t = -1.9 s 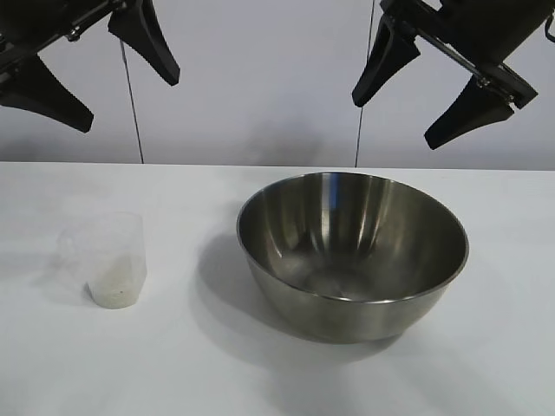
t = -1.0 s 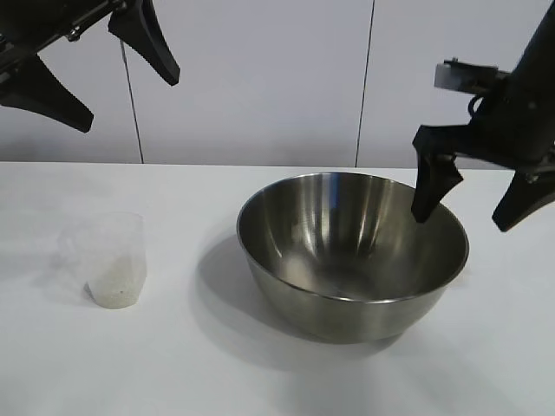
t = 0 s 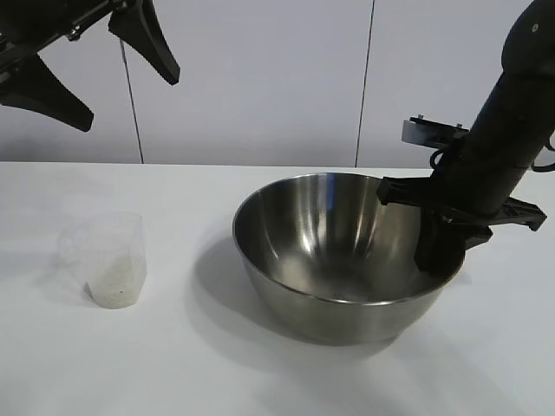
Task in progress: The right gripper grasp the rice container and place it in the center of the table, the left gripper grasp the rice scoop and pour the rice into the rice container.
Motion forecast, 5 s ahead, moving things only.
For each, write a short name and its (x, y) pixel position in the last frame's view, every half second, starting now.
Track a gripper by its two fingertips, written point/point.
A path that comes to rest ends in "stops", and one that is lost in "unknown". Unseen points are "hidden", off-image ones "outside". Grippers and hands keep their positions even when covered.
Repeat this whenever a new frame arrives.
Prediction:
stainless steel bowl: (349, 257) (335, 227) (296, 234) (288, 255) (286, 267) stops
robot's left gripper: (102, 123)/(157, 93) (102, 123)/(157, 93) (102, 123)/(157, 93) (102, 123)/(157, 93) (102, 123)/(157, 93) (102, 123)/(157, 93) (102, 123)/(157, 93) (102, 123)/(157, 93) (103, 119)/(157, 89) (65, 78)/(119, 79) (22, 149)/(70, 166)
robot's right gripper: (429, 274)/(430, 274) (414, 246)/(415, 246) (383, 245)/(384, 245) (371, 269)/(372, 269) (355, 262)/(385, 269) (344, 158)/(397, 173) (382, 140)/(435, 163) (382, 141)/(435, 164) stops

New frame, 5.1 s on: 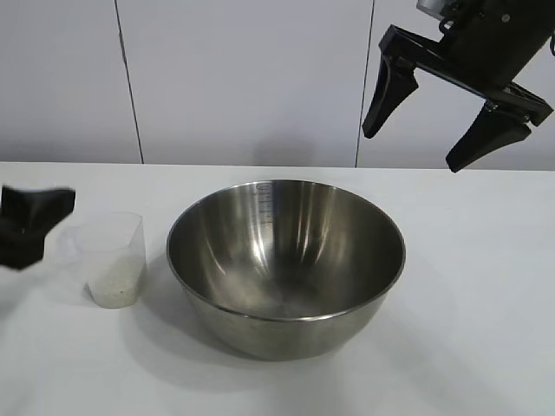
clear plastic rice scoop: (108, 258) (108, 258) (108, 258) (108, 258) (108, 257) (110, 252) (121, 194) (171, 162) (225, 174) (238, 181) (239, 192)
white rice: (115, 282) (115, 282) (115, 282) (115, 282) (115, 281) (115, 276) (127, 218) (167, 182) (219, 185) (241, 205) (251, 244)
robot's left gripper: (17, 196)/(62, 215) (1, 306)/(43, 330) (14, 295)/(56, 314) (32, 284)/(74, 300) (40, 265)/(82, 279) (76, 242)/(81, 243) (101, 184)/(102, 184) (150, 114)/(150, 115) (243, 129)/(242, 131) (279, 134)/(279, 135) (301, 155)/(300, 156)
robot's right gripper: (386, 143)/(439, 165) (386, 144)/(439, 165) (387, 144)/(439, 165) (387, 144)/(439, 165) (387, 144)/(439, 165) (388, 145)/(439, 165) (388, 145)/(439, 165) (388, 145)/(439, 165) (388, 145)/(439, 165) (389, 149)/(440, 168) (398, 156)/(450, 173)

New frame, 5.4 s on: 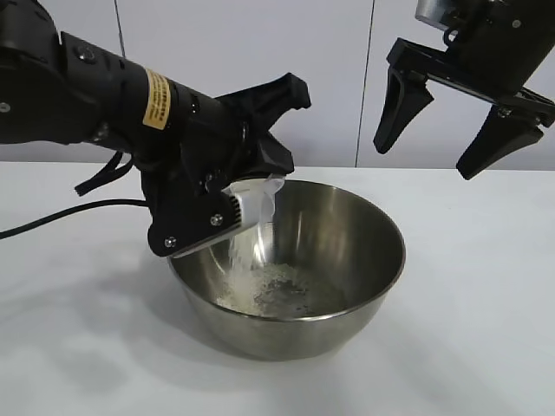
clear plastic rice scoop: (239, 199) (238, 204) (251, 195) (313, 127) (191, 122) (150, 160) (137, 210) (132, 245) (139, 246) stops
white rice: (258, 273) (278, 291) stops
robot's left gripper: (300, 175)/(299, 175) (298, 185)/(297, 185) (303, 179)/(302, 180) (315, 82)/(315, 83) (140, 91)/(141, 91) (81, 135)/(82, 135) (104, 218)/(104, 218) (109, 241)/(110, 241) (96, 242)/(120, 251) (59, 239)/(102, 254) outside/(48, 192)
robot's right gripper: (399, 157)/(450, 173) (399, 157)/(450, 173) (399, 157)/(450, 173) (398, 156)/(450, 172) (396, 153)/(448, 169) (394, 149)/(445, 166) (393, 145)/(444, 162) stops

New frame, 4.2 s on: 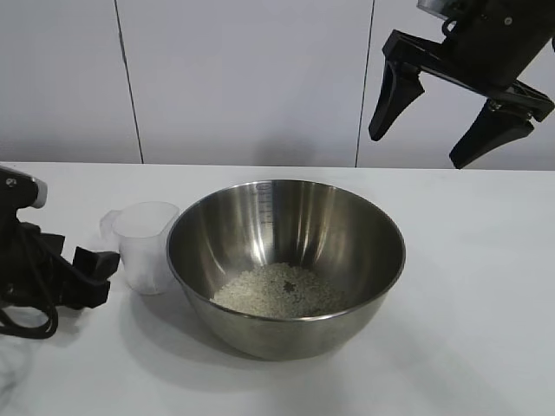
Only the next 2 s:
robot's left gripper: (81, 263)/(116, 276) (32, 219)/(78, 229) (14, 118)/(69, 115) (103, 131)/(156, 109) (115, 117)/(165, 94)

